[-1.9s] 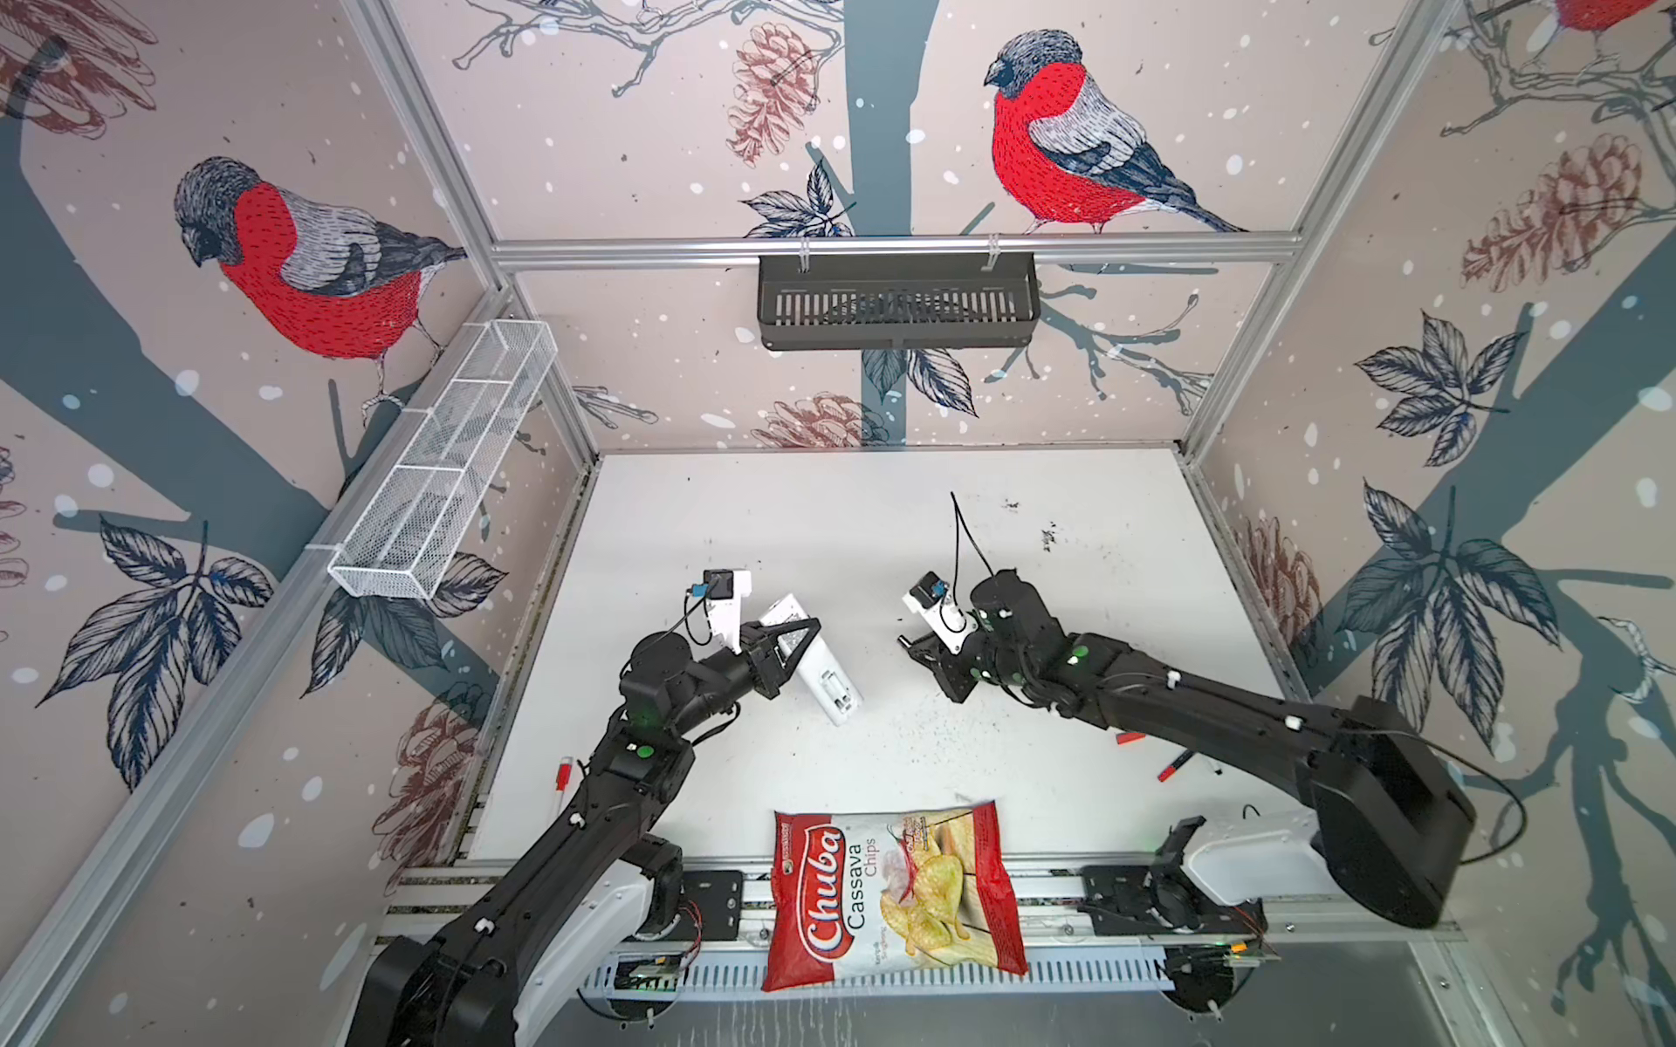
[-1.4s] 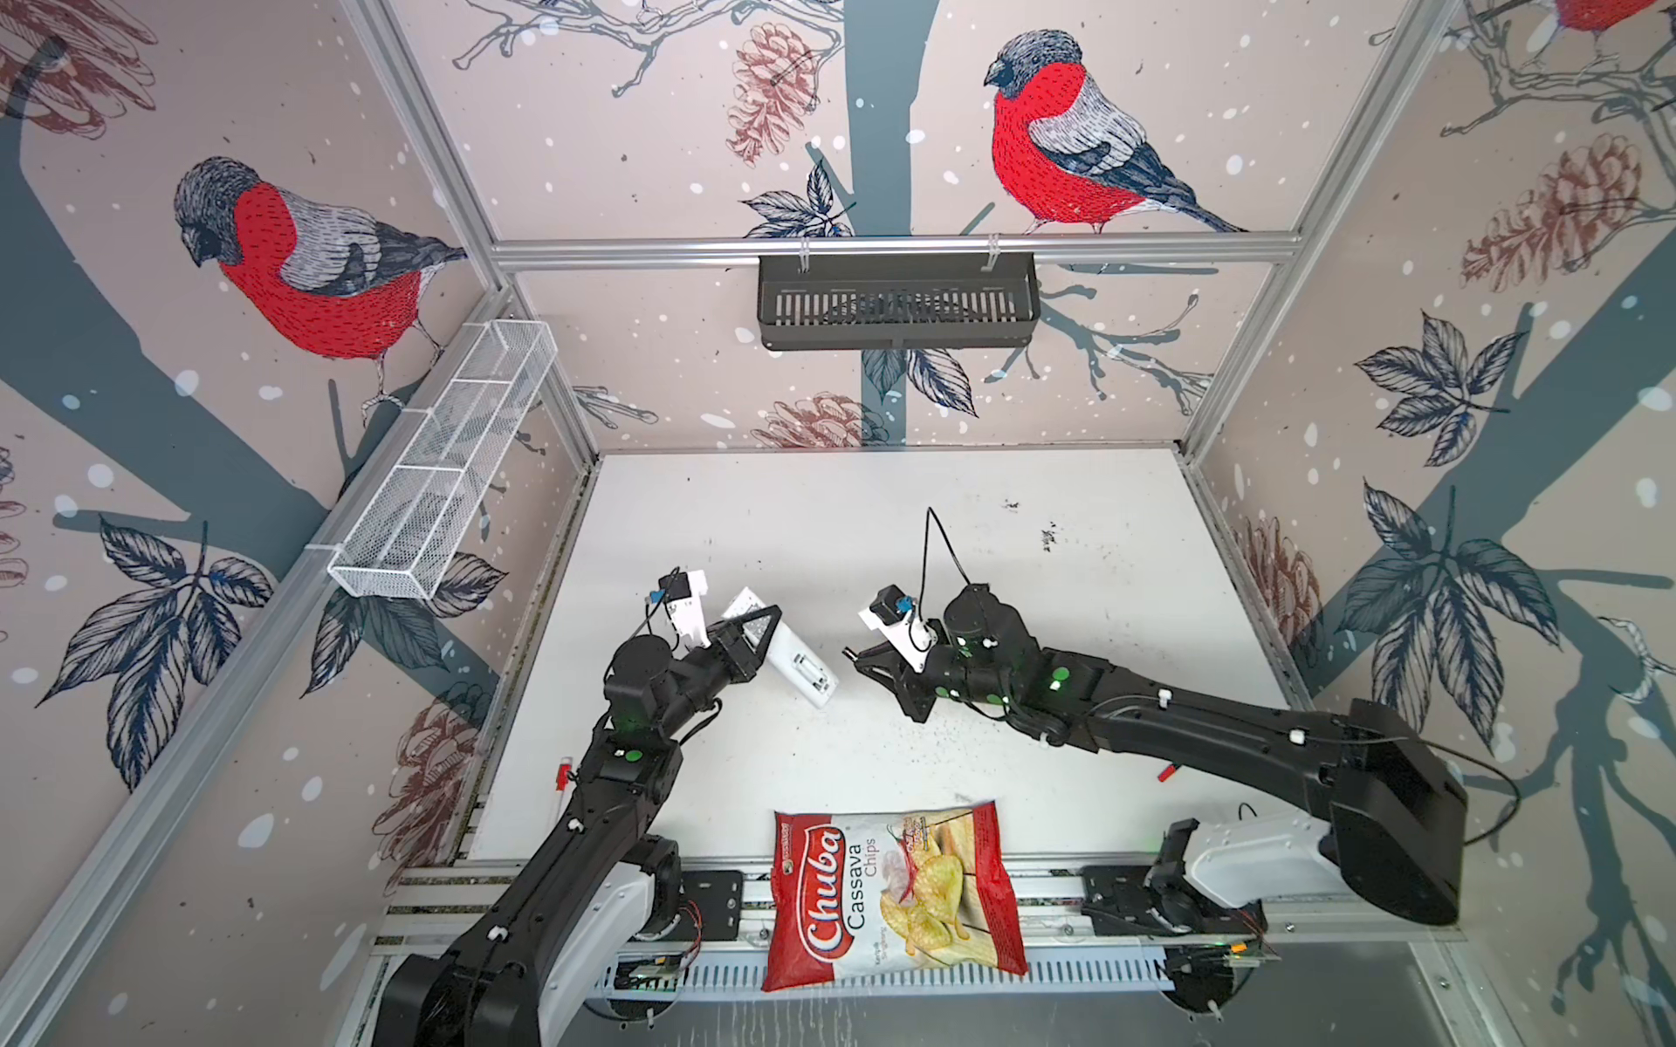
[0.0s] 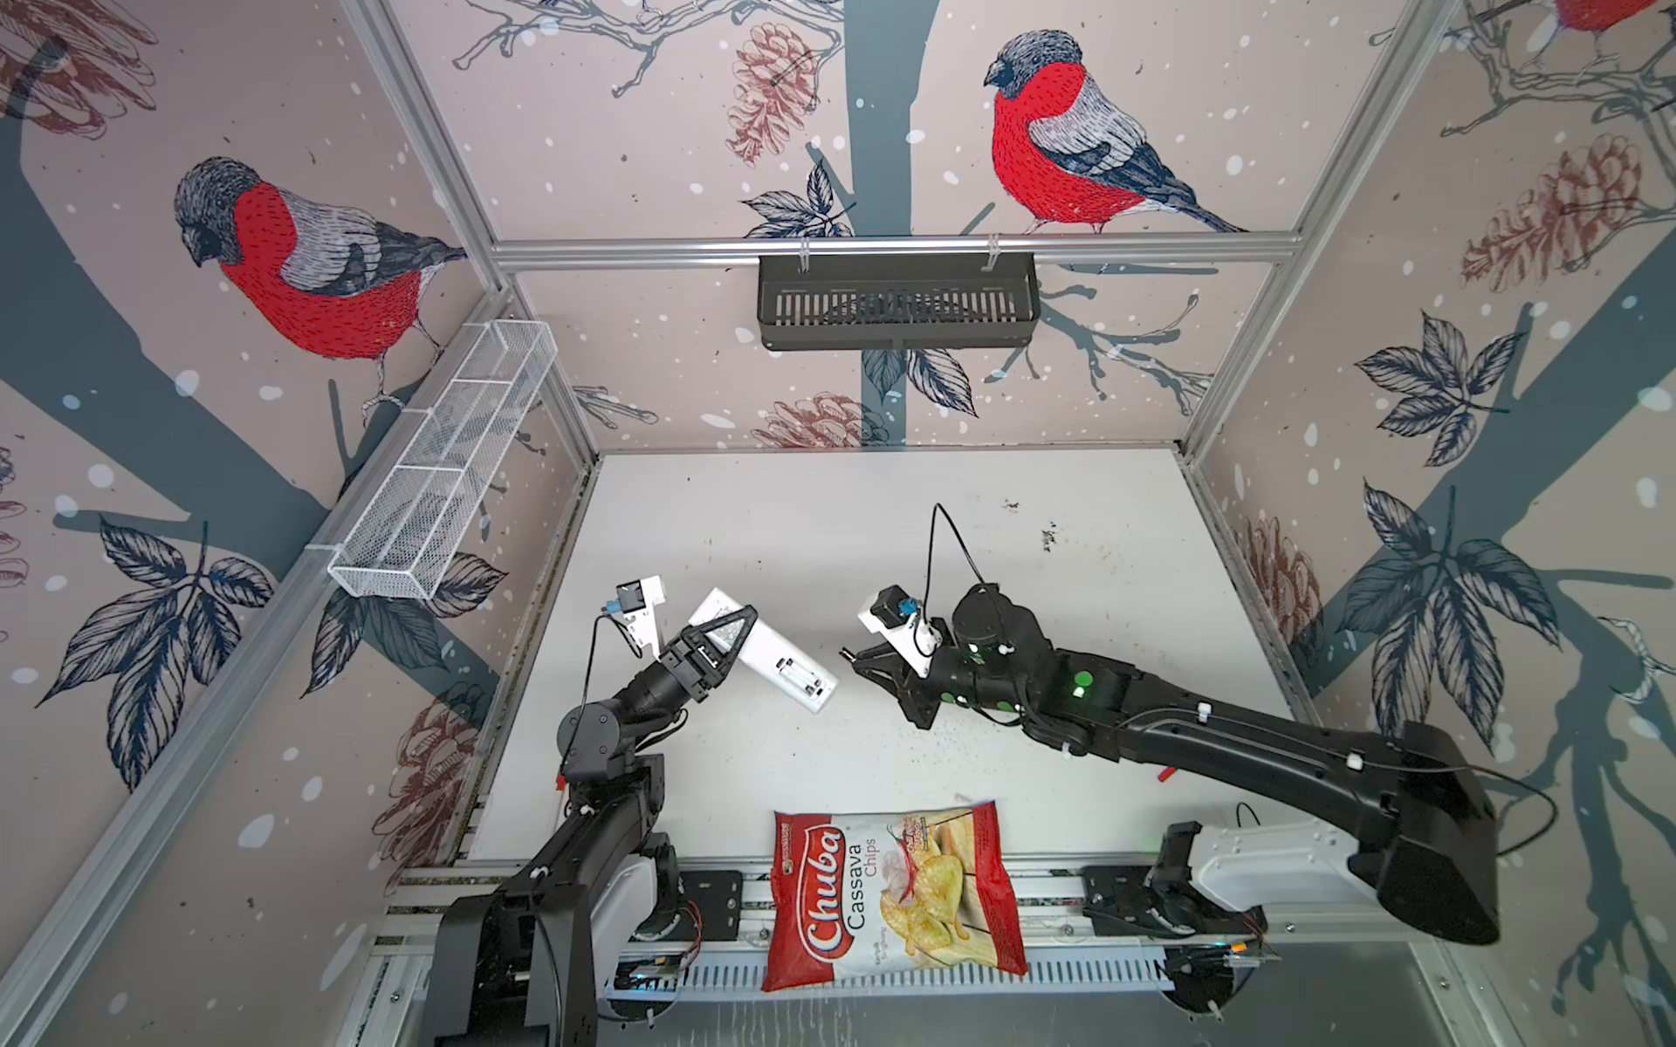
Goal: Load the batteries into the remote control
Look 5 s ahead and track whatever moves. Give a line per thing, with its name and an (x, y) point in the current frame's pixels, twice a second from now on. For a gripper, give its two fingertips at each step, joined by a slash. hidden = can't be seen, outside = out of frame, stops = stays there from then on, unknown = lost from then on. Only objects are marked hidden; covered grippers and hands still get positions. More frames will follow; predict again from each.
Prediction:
small dark battery: (846, 654) (848, 662) (802, 665) (795, 663) (793, 662) (790, 662) (786, 660) (783, 657) (783, 657) (786, 655) hidden
right gripper: (843, 657)/(848, 649) (843, 664)/(848, 656) (802, 670)/(807, 662) stops

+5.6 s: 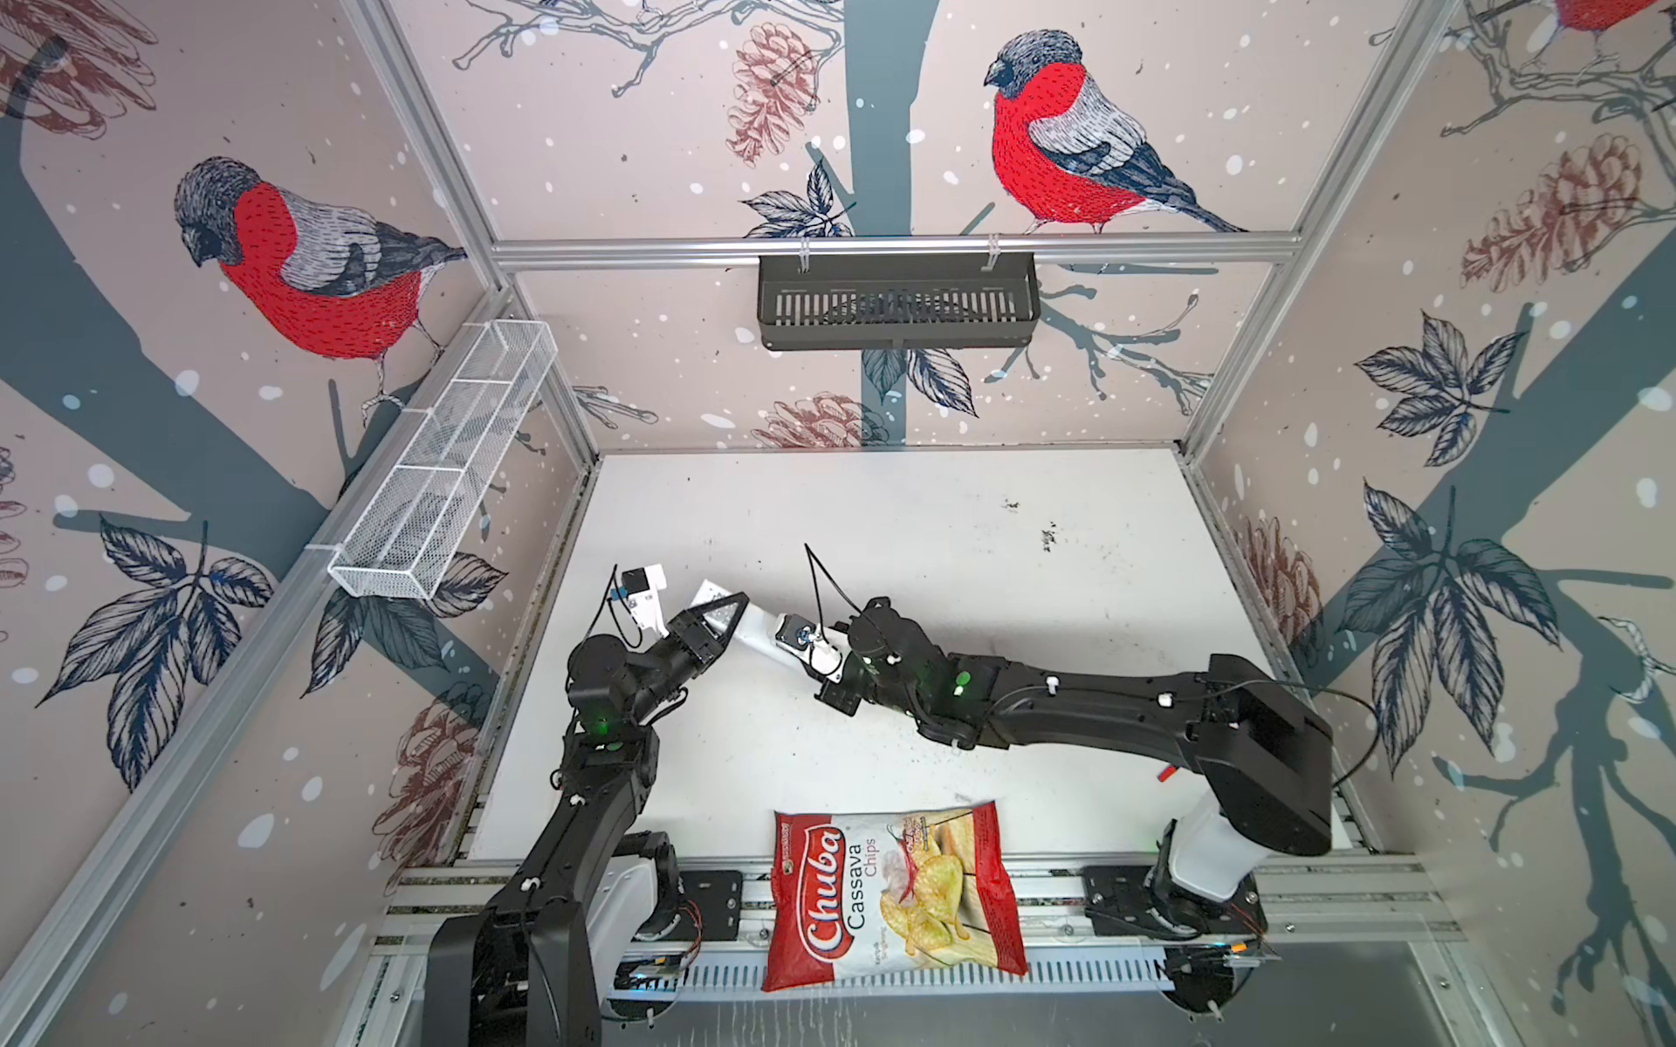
white remote control: (762, 633) (765, 634) (770, 636) (767, 636) (766, 637) (771, 643) (775, 647) (775, 652) (789, 660) (805, 660) (816, 655)
small dark battery: hidden hidden hidden hidden hidden (804, 665) (804, 667) (801, 676) (807, 682) (827, 686) (864, 696)
left gripper: (746, 594)/(736, 615) (750, 597)/(739, 618) (754, 599)/(743, 620) (751, 599)/(741, 620) (752, 601)/(741, 622) (757, 605)/(746, 626) (763, 608)/(751, 629) (769, 616)/(756, 635) (790, 629)/(773, 643) (814, 637)/(793, 646) (829, 639)/(808, 644)
right gripper: (804, 665)/(809, 657) (808, 666)/(813, 658) (813, 670)/(819, 662) (804, 671)/(810, 663) (799, 674)/(804, 666) (812, 678)/(818, 669) (828, 672)/(833, 662) (835, 668)/(842, 658) (857, 673)/(865, 662) (881, 676)/(889, 665) (892, 685)/(900, 675)

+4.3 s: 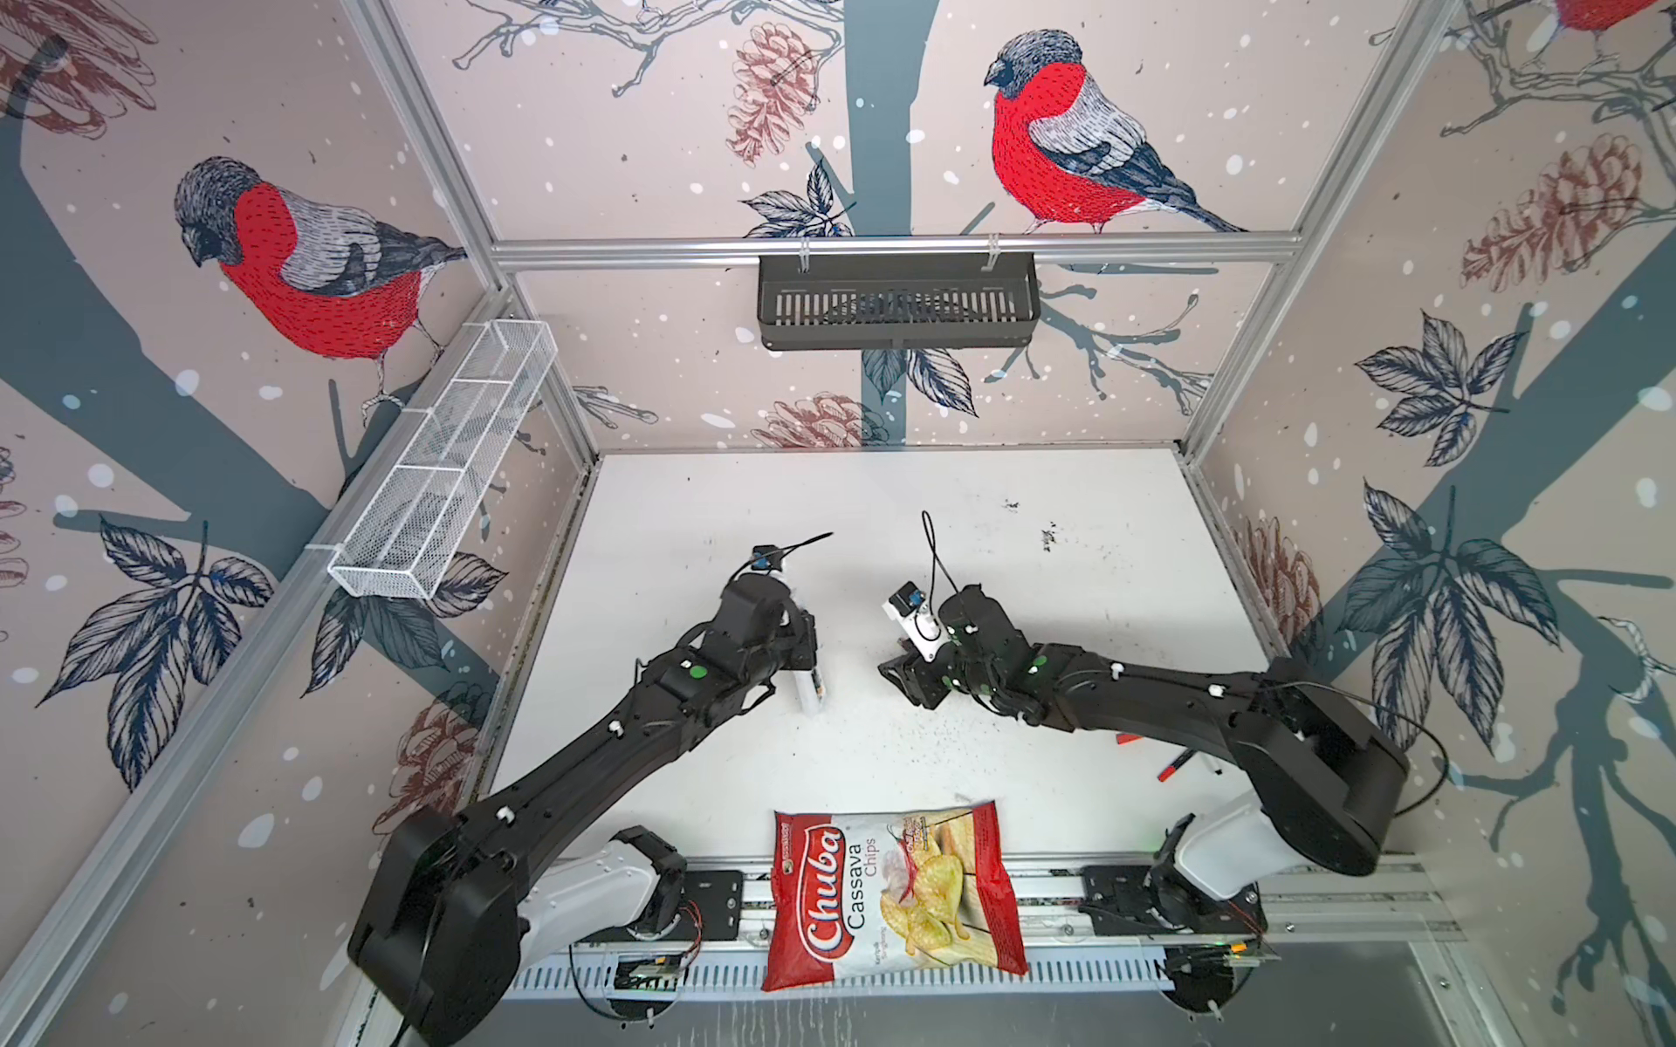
white remote control: (801, 662) (813, 657) (789, 653) (759, 656) (748, 661) (745, 665) (744, 669) (760, 678) (781, 687) (801, 696) (796, 690)
small dark battery: (814, 683) (852, 693) (867, 696) hidden hidden hidden hidden hidden hidden (848, 691) (840, 696)
left gripper: (809, 636)/(788, 647) (824, 638)/(803, 645) (802, 637)/(781, 642) (772, 641)/(751, 646) (761, 645)/(741, 651) (759, 648)/(738, 654) (757, 651)/(736, 656) (769, 655)/(749, 664) (784, 658)/(765, 672) stops
right gripper: (877, 673)/(885, 662) (888, 682)/(896, 672) (869, 706)/(879, 691) (847, 709)/(859, 692) (834, 695)/(841, 676) (835, 691)/(836, 673) (846, 691)/(846, 677) (848, 693)/(849, 681) (847, 694)/(850, 685) stops

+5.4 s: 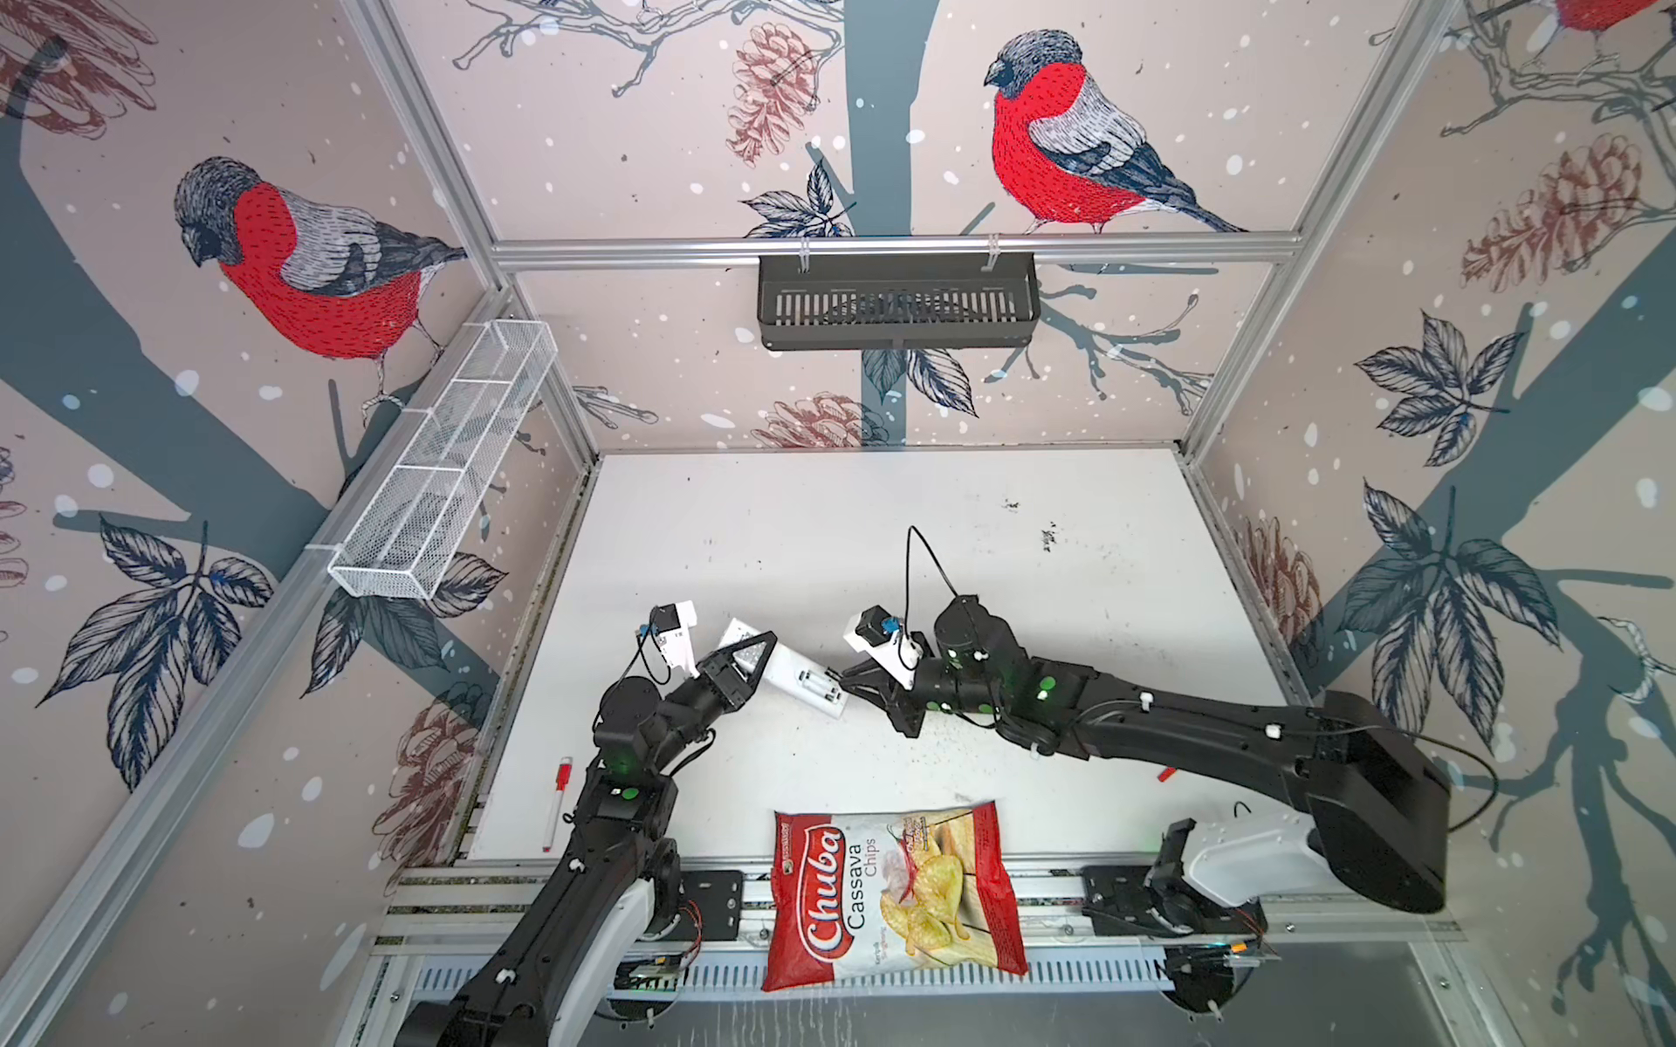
left gripper: (775, 633)/(762, 654) (767, 623)/(754, 644) (761, 622)/(749, 643) (755, 621)/(745, 642) (752, 618)/(742, 639) (751, 617)/(740, 638) (746, 615)/(736, 636) (747, 616)/(737, 637) (753, 620)/(742, 641) stops

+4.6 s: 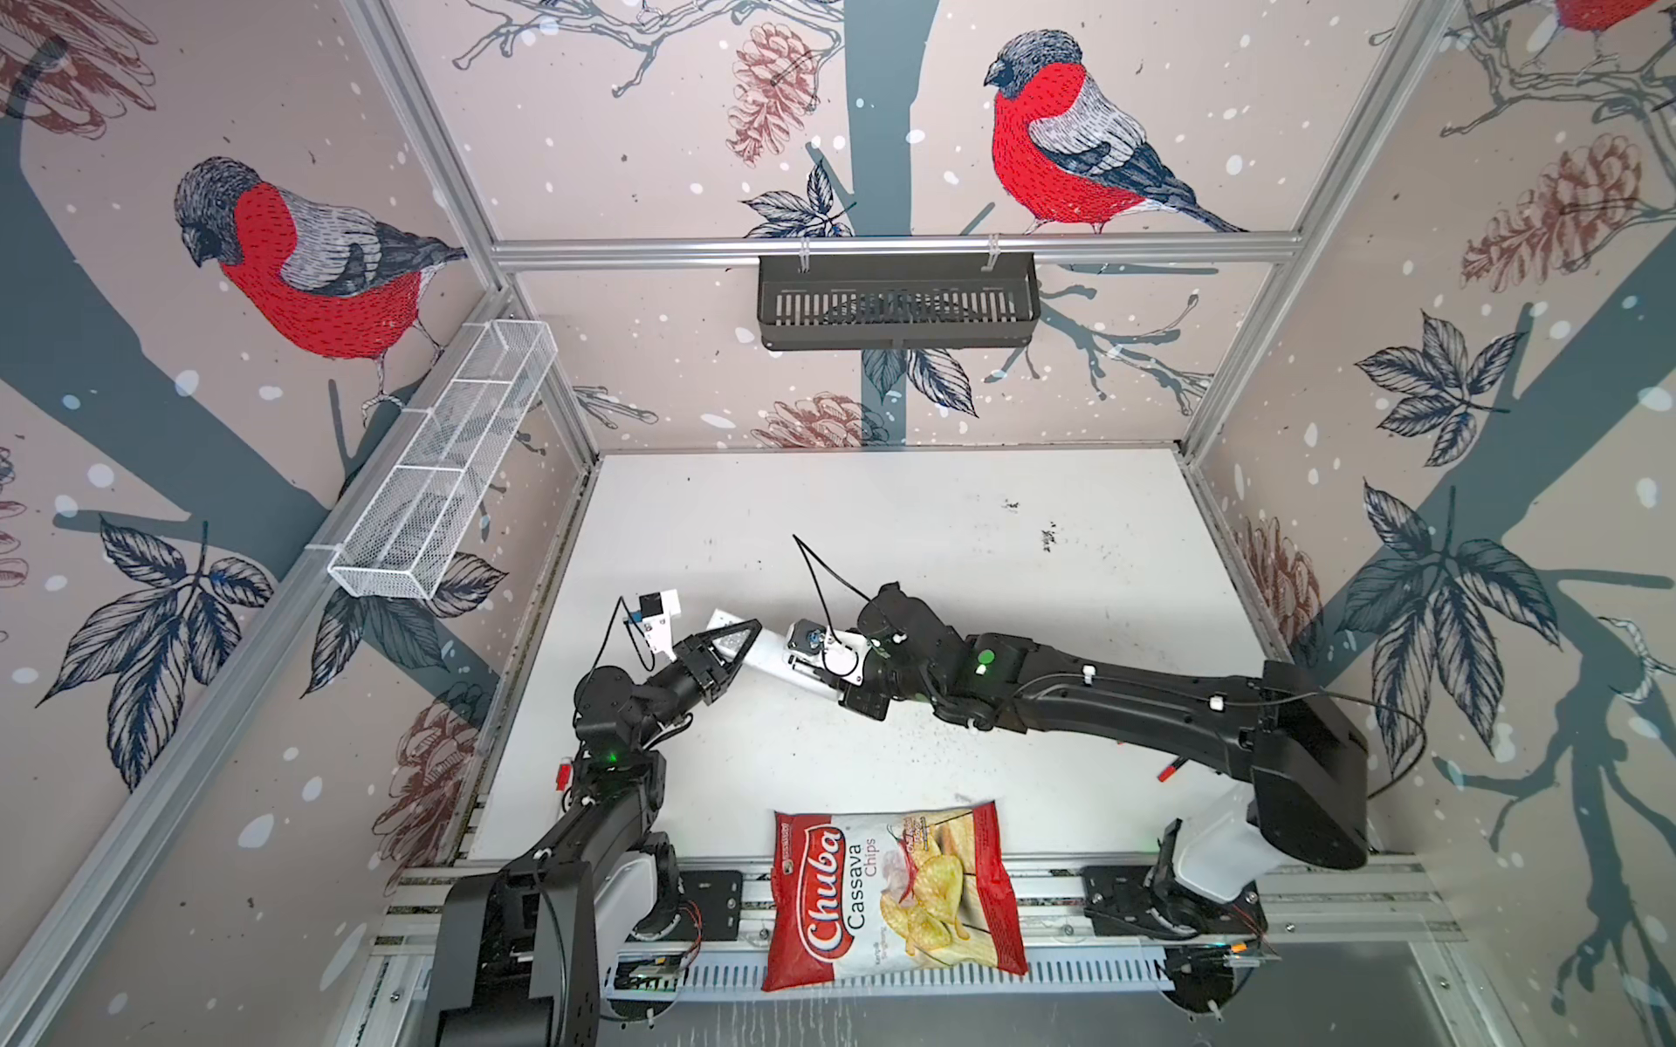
right gripper: (822, 683)/(828, 673) (825, 683)/(830, 670) (836, 676)/(842, 653) (838, 653)/(851, 617) (820, 681)/(828, 654) (812, 673)/(817, 657) (809, 673)/(814, 660) (829, 653)/(838, 629) (875, 643)/(883, 621) (907, 654)/(904, 634) (908, 661)/(903, 644)

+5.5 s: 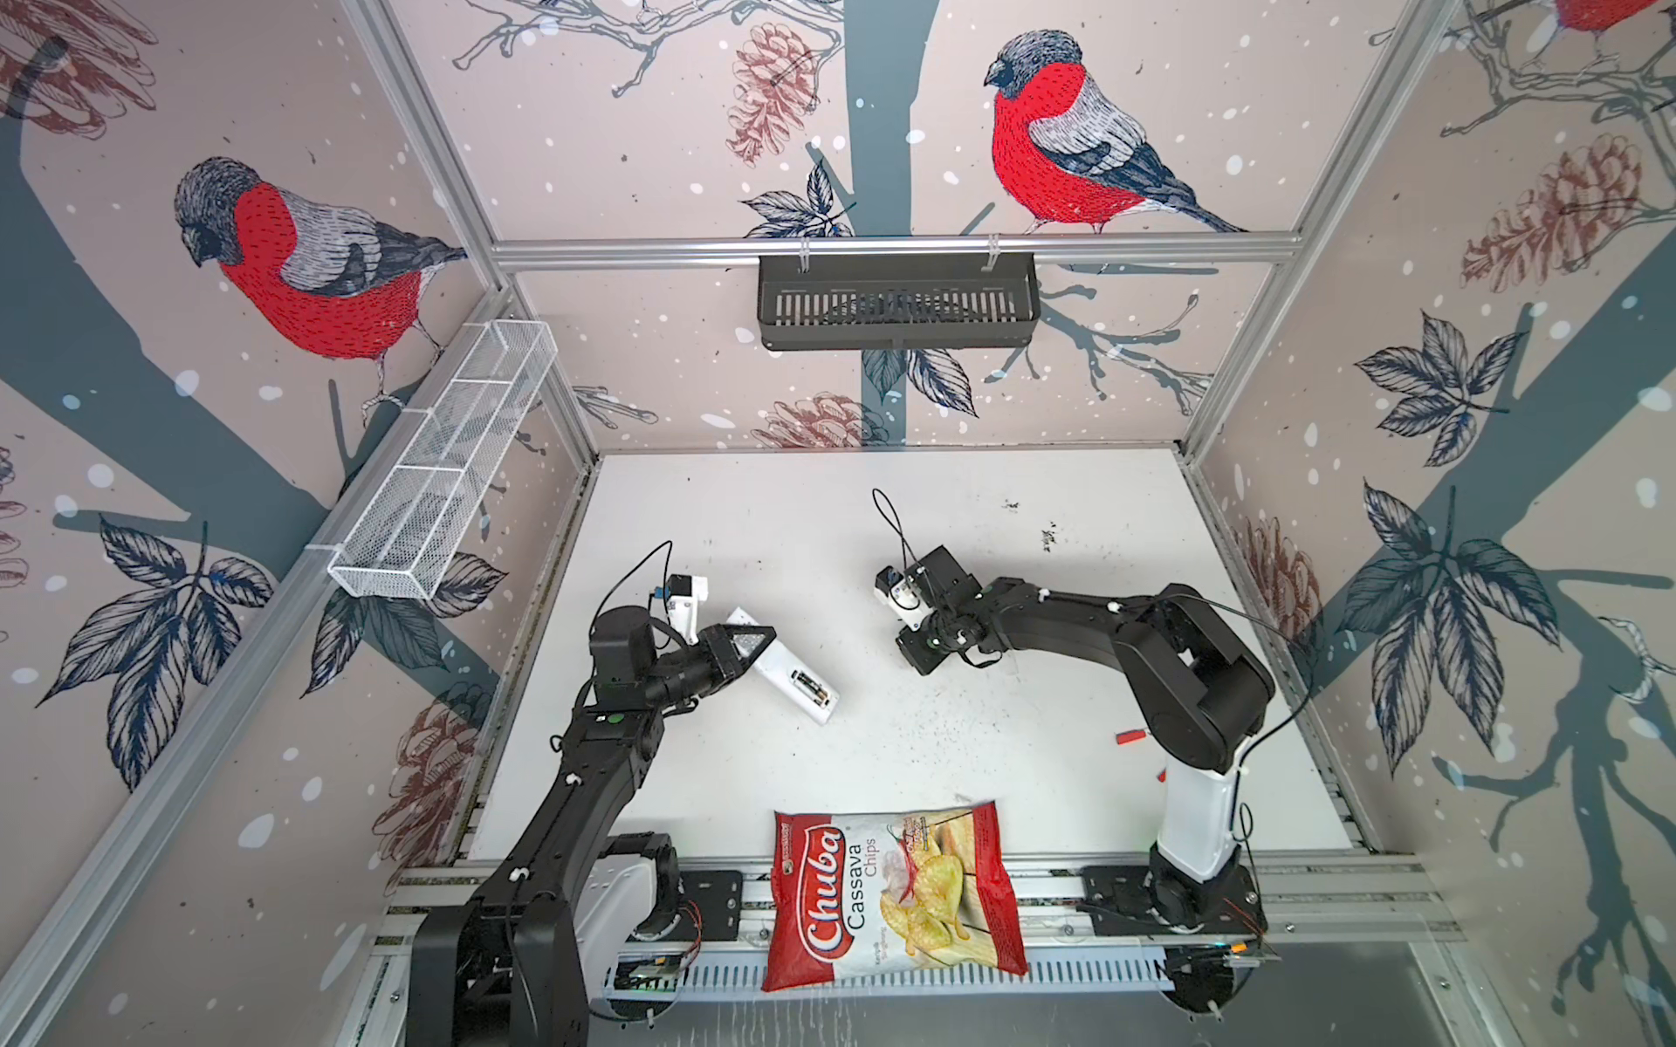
small dark battery: hidden (896, 654) (855, 666) (827, 672) stops
right gripper: (906, 657)/(901, 644) (893, 660)/(896, 649) (852, 668)/(855, 660) (822, 675)/(824, 667) (817, 675)/(819, 667) (810, 675)/(813, 667) (807, 675)/(810, 667) (806, 675)/(813, 661) (805, 672)/(821, 638) (809, 670)/(810, 648) (796, 665)/(799, 654)

